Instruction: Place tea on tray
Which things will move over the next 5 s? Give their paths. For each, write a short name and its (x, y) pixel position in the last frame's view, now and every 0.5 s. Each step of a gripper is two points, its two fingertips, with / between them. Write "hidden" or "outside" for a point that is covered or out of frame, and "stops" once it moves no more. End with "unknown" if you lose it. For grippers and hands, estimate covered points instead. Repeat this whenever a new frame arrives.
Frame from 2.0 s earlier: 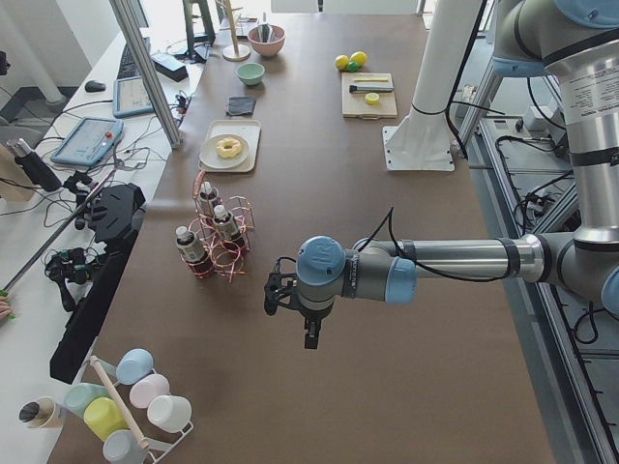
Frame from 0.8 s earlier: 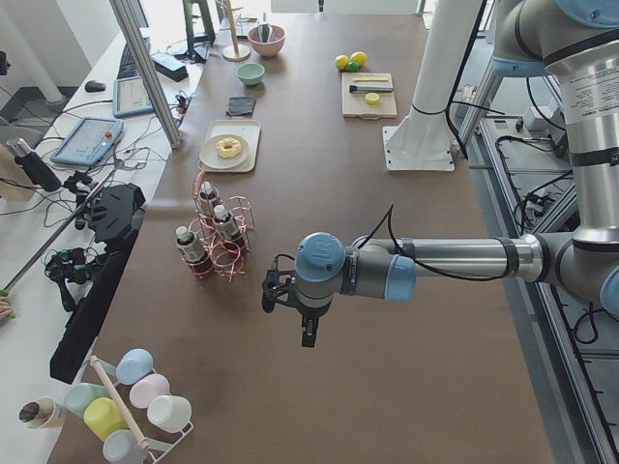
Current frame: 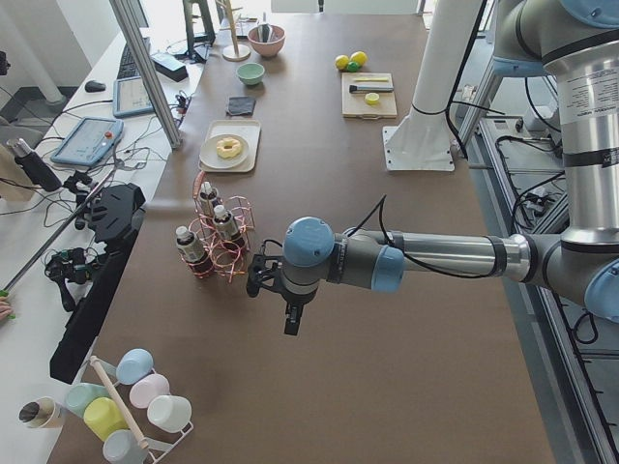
robot's left gripper: (288, 326)/(295, 291) (265, 321)/(277, 287) (232, 281)/(247, 250) (222, 245)/(234, 218) (220, 226)/(229, 203) (214, 217)/(223, 196) (213, 218)/(221, 201) (214, 218)/(221, 202) (215, 218)/(222, 204) stops

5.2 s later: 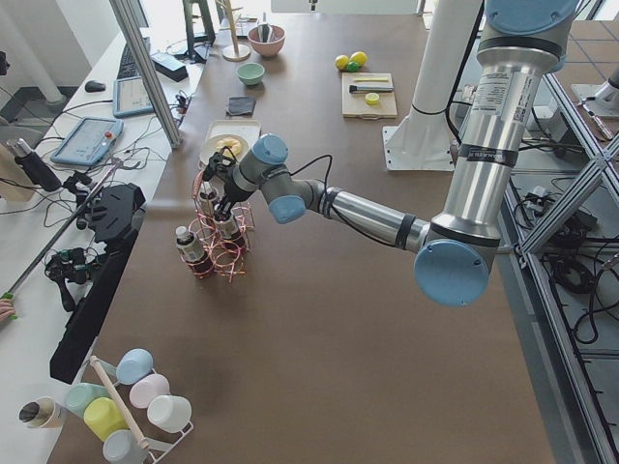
tea bottle with white cap: (229, 230) (227, 221) (228, 209) (242, 184) (257, 159) (275, 147) (293, 134) (305, 127) (309, 127) stops
robot's left gripper: (217, 216)/(221, 208) (214, 208)/(219, 200) (213, 186)/(218, 178) (217, 168)/(223, 160) (243, 138)/(249, 132) (275, 113)/(281, 109) (297, 108)/(303, 105) (304, 109)/(309, 106) (303, 109)/(309, 105) (296, 105)/(311, 94) (274, 129)/(290, 114)

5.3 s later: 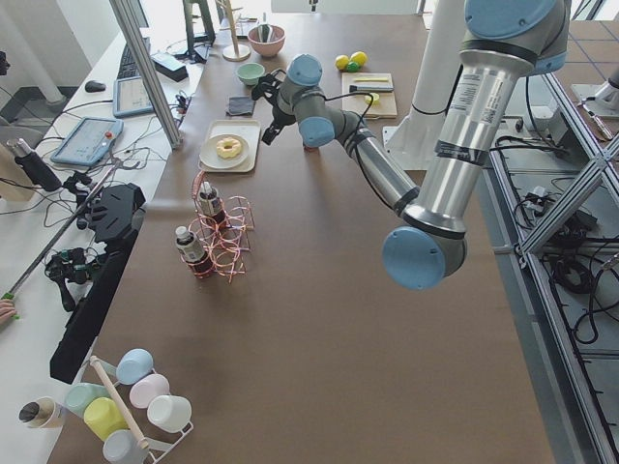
robot's left gripper: (266, 163)/(282, 143) (258, 255)/(273, 229) (260, 304)/(278, 275) (284, 337)/(300, 305) (288, 340)/(302, 307) (288, 340)/(303, 308) (288, 340)/(303, 308) (288, 339)/(303, 307) (288, 339)/(303, 307) (289, 342)/(303, 310) (290, 345)/(304, 312)
robot's right gripper: (310, 15)/(308, 9) (310, 15)/(308, 9) (310, 15)/(308, 9) (310, 15)/(307, 8) (306, 11)/(305, 6) (301, 9)/(299, 4) (296, 12)/(291, 10) (285, 37)/(282, 36) (293, 75)/(293, 68) (302, 96)/(302, 85) (305, 106)/(305, 93)

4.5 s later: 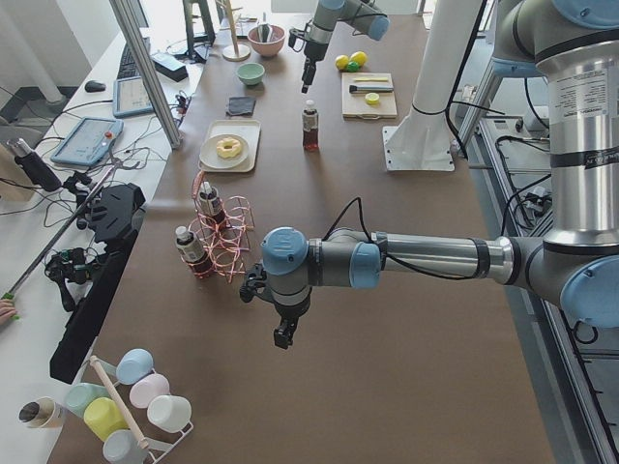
tea bottle with white cap: (310, 128) (310, 128) (310, 128) (310, 128) (309, 127) (301, 121) (287, 109) (273, 97) (251, 101) (234, 106) (234, 108)
robot's right gripper: (302, 96)/(302, 85) (305, 106)/(305, 93) (308, 110)/(307, 99) (309, 112)/(309, 102) (309, 110)/(309, 105) (304, 105)/(304, 101) (285, 89)/(285, 85) (256, 75)/(257, 71) (234, 82)/(235, 78) (228, 88)/(229, 83) (228, 90)/(229, 86)

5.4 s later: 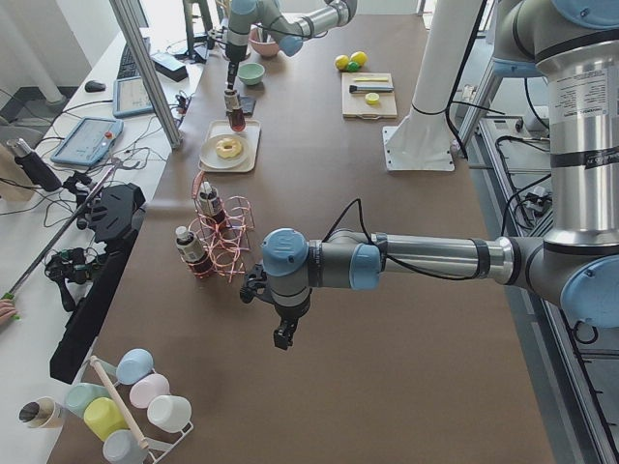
robot's left gripper: (288, 343)/(303, 310) (288, 343)/(302, 310) (287, 343)/(302, 310) (287, 343)/(302, 311) (287, 343)/(302, 311) (287, 343)/(302, 311) (288, 343)/(302, 311) (288, 344)/(303, 311) (291, 347)/(305, 314) (295, 358)/(308, 324) (297, 361)/(309, 328)
robot's right gripper: (229, 92)/(230, 87) (229, 93)/(230, 89) (227, 93)/(229, 82) (224, 76)/(227, 66) (254, 56)/(255, 46) (283, 39)/(279, 27) (298, 24)/(294, 14) (308, 18)/(305, 9) (312, 18)/(310, 10) stops

